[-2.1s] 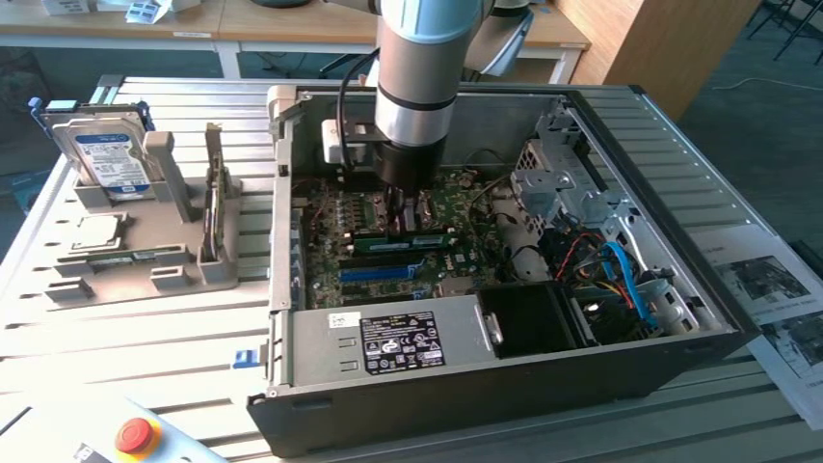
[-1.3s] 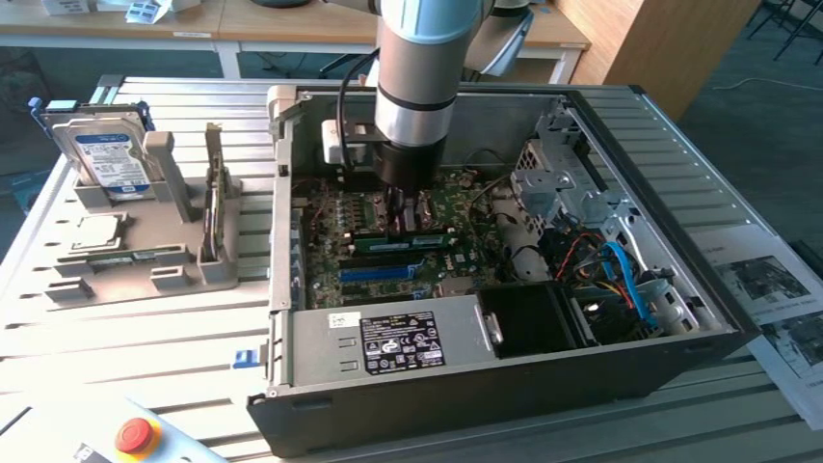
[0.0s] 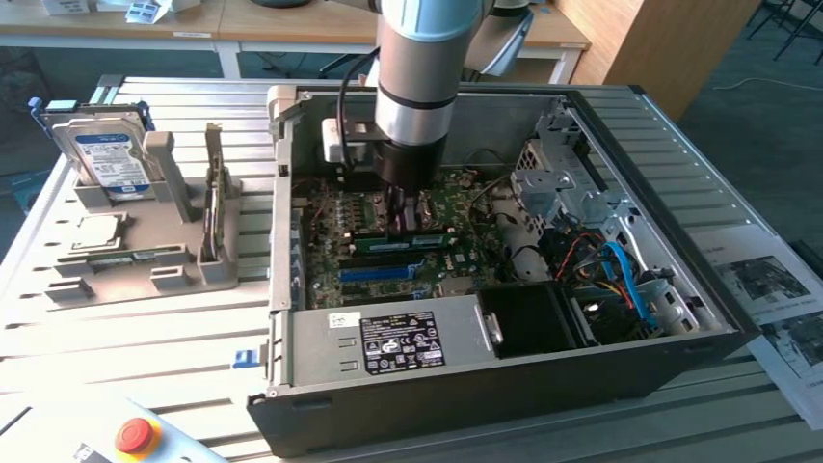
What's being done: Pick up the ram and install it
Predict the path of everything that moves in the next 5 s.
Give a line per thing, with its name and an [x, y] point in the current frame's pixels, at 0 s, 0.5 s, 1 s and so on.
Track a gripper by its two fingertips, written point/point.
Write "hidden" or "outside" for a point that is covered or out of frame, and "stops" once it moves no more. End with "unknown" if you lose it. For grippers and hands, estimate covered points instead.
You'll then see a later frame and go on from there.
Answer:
gripper: [392, 240]/[392, 240] [393, 238]/[393, 238] [393, 235]/[393, 236] [393, 233]/[393, 233] [394, 230]/[394, 231] [394, 227]/[394, 228] [394, 224]/[394, 225] [395, 221]/[395, 222] [395, 218]/[395, 219] [396, 214]/[396, 214] [396, 210]/[396, 211]

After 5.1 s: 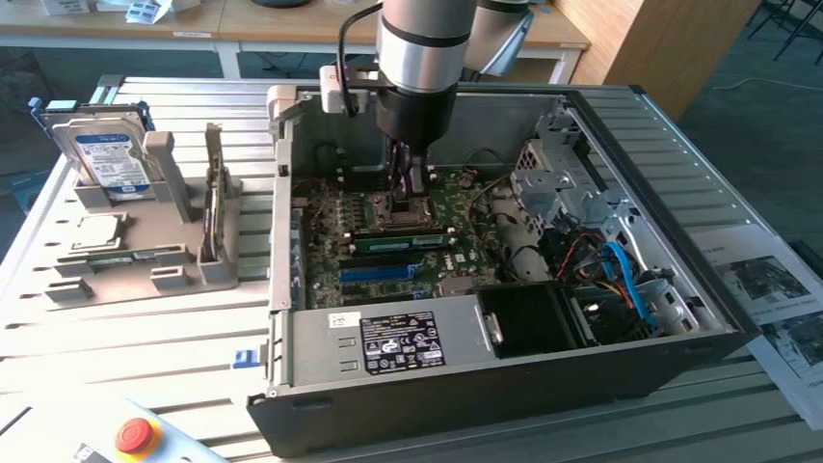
gripper: [396, 210]/[396, 211] [396, 210]/[396, 211] [397, 207]/[397, 208] [397, 203]/[397, 203] [399, 191]/[399, 192] stops

